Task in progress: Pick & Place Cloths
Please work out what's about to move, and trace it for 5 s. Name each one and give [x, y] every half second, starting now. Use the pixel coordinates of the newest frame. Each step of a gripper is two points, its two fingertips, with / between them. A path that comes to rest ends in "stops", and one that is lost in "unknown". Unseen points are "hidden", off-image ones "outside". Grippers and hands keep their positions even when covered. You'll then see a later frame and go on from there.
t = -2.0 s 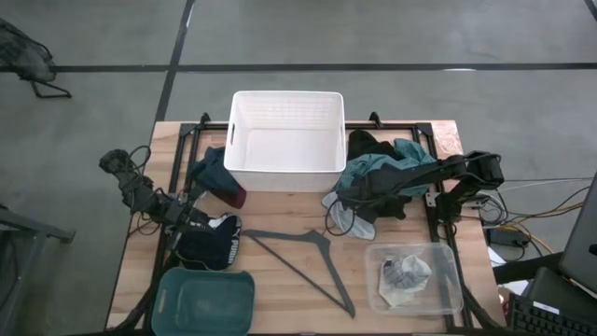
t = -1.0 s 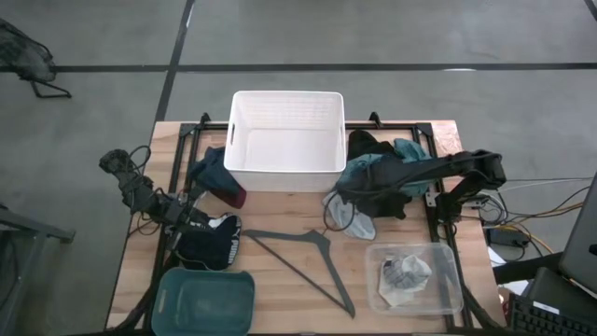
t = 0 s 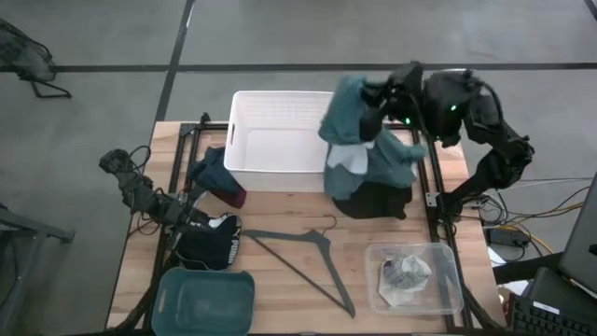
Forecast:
teal shirt: [364, 147] [333, 150] [336, 158] [340, 166] stops
light gray sock: [349, 157] [309, 161] [310, 166] [311, 170] stops
right gripper: [360, 91]/[360, 96] [307, 84]/[306, 90] [308, 93]/[302, 103] [309, 103]/[298, 117] [340, 138]/[336, 155] [356, 170]/[358, 189] [350, 179]/[354, 198] [349, 181]/[353, 198] [349, 183]/[352, 196] [349, 185]/[352, 193] [348, 180]/[350, 186]

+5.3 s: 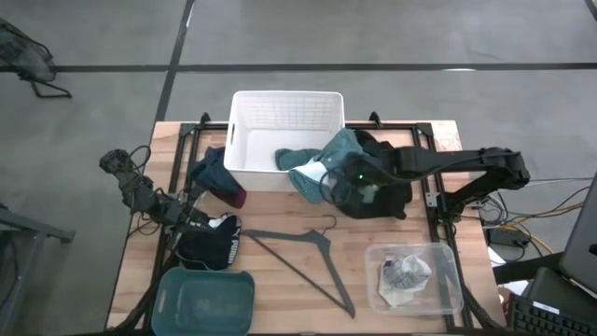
teal shirt: [337, 166] [326, 163] [325, 152] [319, 152] [313, 151] [307, 151] [305, 151] [305, 151] [303, 150] stops
right gripper: [348, 177]/[350, 182] [341, 152]/[341, 158] [315, 105]/[314, 111] [310, 115]/[307, 123] [305, 125]/[299, 135] [328, 129]/[320, 144] [348, 147]/[345, 164] [349, 156]/[349, 171] [343, 155]/[343, 161] [319, 133]/[319, 138] [317, 138]/[316, 150]

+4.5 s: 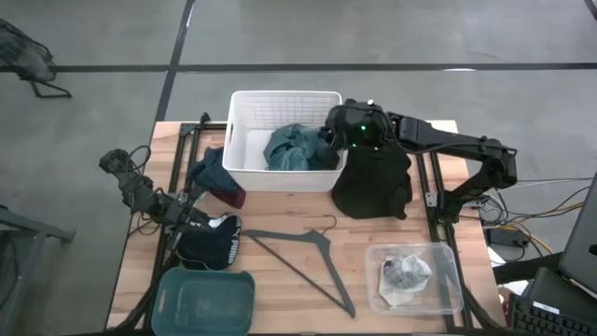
black garment: [372, 178] [372, 178] [372, 178] [372, 178] [372, 178] [372, 179] [371, 179] [371, 178] [371, 170] [371, 144] [350, 109]
right gripper: [319, 133]/[319, 138] [317, 138]/[316, 150] [314, 143]/[312, 161] [350, 144]/[350, 165] [360, 156]/[361, 179] [362, 163]/[363, 183] [363, 169]/[363, 185] [364, 172]/[365, 180] [367, 161]/[368, 167] [373, 136]/[373, 141] [363, 99]/[362, 105]

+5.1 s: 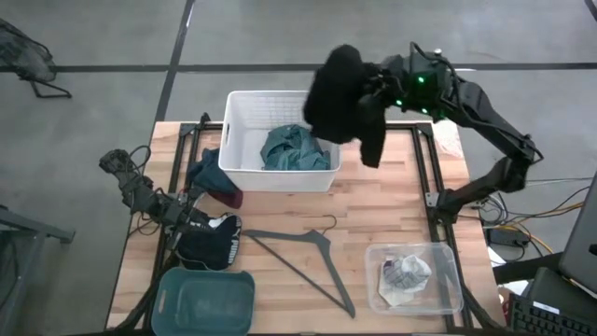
teal shirt: [294, 150] [294, 150] [294, 150] [300, 151] [309, 151] stops
black garment: [345, 102] [285, 95] [299, 138] [312, 149] [325, 151] stops
white plastic basket: [280, 141] [280, 141] [280, 141] [289, 142] [301, 143] stops
right gripper: [360, 91]/[359, 97] [306, 77]/[304, 82] [301, 129]/[299, 135] [309, 143]/[306, 151] [320, 147]/[315, 159] [328, 136]/[321, 153] [343, 128]/[340, 148] [364, 142]/[365, 159] [380, 163]/[380, 170] [382, 176]/[381, 181] [377, 181]/[376, 188]

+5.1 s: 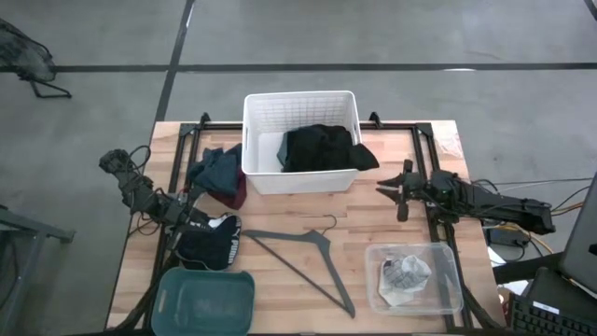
left gripper: [215, 225]/[212, 230] [215, 225]/[212, 230] [215, 225]/[212, 230] [215, 225]/[212, 230] [215, 225]/[212, 230] [215, 225]/[212, 230] [215, 225]/[212, 230] [213, 222]/[211, 227] [211, 219]/[209, 224] [205, 194]/[204, 199] [208, 182]/[208, 188]

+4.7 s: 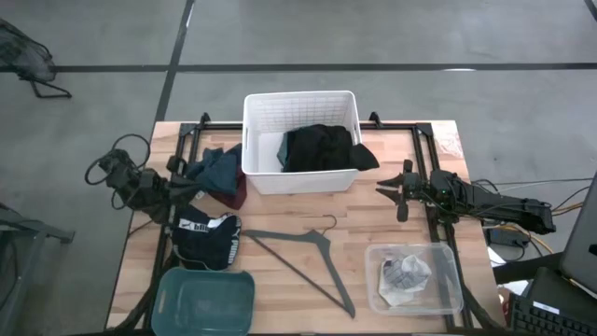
left gripper: [202, 184]/[202, 189] [211, 181]/[212, 188] [220, 178]/[221, 187] [229, 175]/[230, 186] [233, 169]/[235, 185] [238, 164]/[239, 185] [233, 165]/[233, 190] [224, 172]/[223, 196] [221, 180]/[221, 193] [221, 181]/[221, 188] [224, 172]/[224, 177]

